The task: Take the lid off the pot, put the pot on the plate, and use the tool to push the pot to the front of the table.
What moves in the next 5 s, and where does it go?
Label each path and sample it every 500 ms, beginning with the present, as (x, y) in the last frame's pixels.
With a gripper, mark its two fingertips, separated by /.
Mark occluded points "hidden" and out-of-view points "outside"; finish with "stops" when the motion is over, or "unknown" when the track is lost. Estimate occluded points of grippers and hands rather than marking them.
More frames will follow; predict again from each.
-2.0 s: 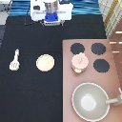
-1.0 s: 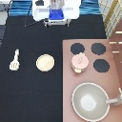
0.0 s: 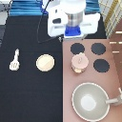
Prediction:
pink pot lid: (80, 61) (80, 61) (80, 61) (80, 61) (81, 61) (82, 59) (83, 56) (83, 47) (81, 45) (78, 43) (76, 45)
gripper: (62, 40)/(80, 39) (69, 52)/(85, 50) (70, 60)/(84, 58) (72, 61)/(85, 60) (74, 62)/(85, 61) (78, 61)/(82, 61) (81, 60)/(82, 60) (82, 47)/(84, 47) (81, 40)/(82, 40) (77, 41)/(78, 41) (75, 42)/(76, 42)

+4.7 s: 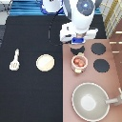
pink pot lid: (77, 42) (76, 46) (76, 48) (77, 49) (77, 49) hidden hidden hidden (77, 49) stops
gripper: (75, 42)/(77, 42) (75, 44)/(76, 44) (76, 48)/(77, 48) (78, 42)/(84, 41) (74, 39)/(88, 38) (72, 42)/(88, 42) (66, 51)/(81, 51) (65, 57)/(79, 57) (65, 61)/(78, 62) (65, 62)/(78, 62) (69, 62)/(75, 62)

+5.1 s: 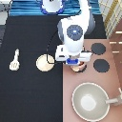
pink pot with food: (78, 62) (80, 64) (80, 63) (73, 59) (65, 57) (56, 56) (51, 56) (46, 56) (44, 60) (45, 61) (45, 61)
gripper: (69, 62)/(75, 62) (72, 63)/(74, 63) (72, 62)/(74, 62) (65, 57)/(67, 57) (56, 56)/(58, 56) (46, 55)/(48, 55) (40, 53)/(42, 53) (38, 54)/(40, 54) (37, 58)/(39, 58) (38, 60)/(40, 60) (37, 61)/(39, 61)

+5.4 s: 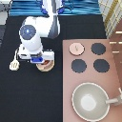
cream slotted spatula: (15, 61) (15, 61) (15, 61) (15, 61) (15, 61) (15, 61) (15, 61) (13, 61) (11, 59) (12, 56) (12, 52)
gripper: (37, 61)/(42, 61) (27, 54)/(39, 55) (14, 49)/(29, 49) (2, 45)/(17, 46) (0, 48)/(14, 49) (9, 55)/(21, 55) (9, 54)/(20, 54) (9, 53)/(17, 54) (12, 54)/(14, 54) (9, 52)/(12, 52) (11, 46)/(15, 46)

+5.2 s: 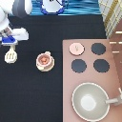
pink pot with food: (44, 61) (44, 61) (44, 61) (44, 61) (44, 61) (44, 61) (44, 62) (43, 65) stops
cream round plate: (45, 63) (45, 63) (45, 63) (45, 63) (45, 63) (45, 63) (45, 64) (45, 67) stops
cream slotted spatula: (12, 51) (16, 45) (26, 42) (38, 41) (43, 39) (45, 39) (45, 45) (45, 48) (45, 44) (46, 41) (46, 43)
gripper: (12, 44)/(16, 44) (15, 38)/(19, 38) (27, 35)/(30, 34) (38, 34)/(41, 34) (43, 33)/(46, 33) (44, 33)/(47, 32) (44, 41)/(47, 41) (44, 46)/(46, 45) (44, 44)/(46, 43) (45, 37)/(47, 36) (45, 38)/(48, 38)

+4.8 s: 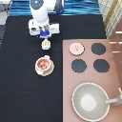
pink pot with food: (43, 65) (43, 65) (43, 66) (43, 71) (41, 79) (40, 86) (39, 94) (39, 100) (37, 104) (35, 107) (34, 108)
cream round plate: (45, 67) (45, 67) (45, 68) (44, 73) (43, 80) (42, 88) (41, 95) (40, 102) (40, 105) (38, 108) (37, 109)
cream slotted spatula: (46, 41) (46, 46) (45, 50) (44, 54) (43, 61) (42, 68) (41, 74) (41, 81) (45, 85) (45, 88) (42, 87)
gripper: (45, 36)/(48, 36) (45, 42)/(48, 41) (44, 45)/(47, 44) (43, 48)/(46, 48) (41, 52)/(44, 52) (40, 57)/(42, 57) (39, 64)/(42, 64) (40, 71)/(43, 71) (46, 75)/(49, 74) (43, 79)/(46, 79) (41, 76)/(44, 76)

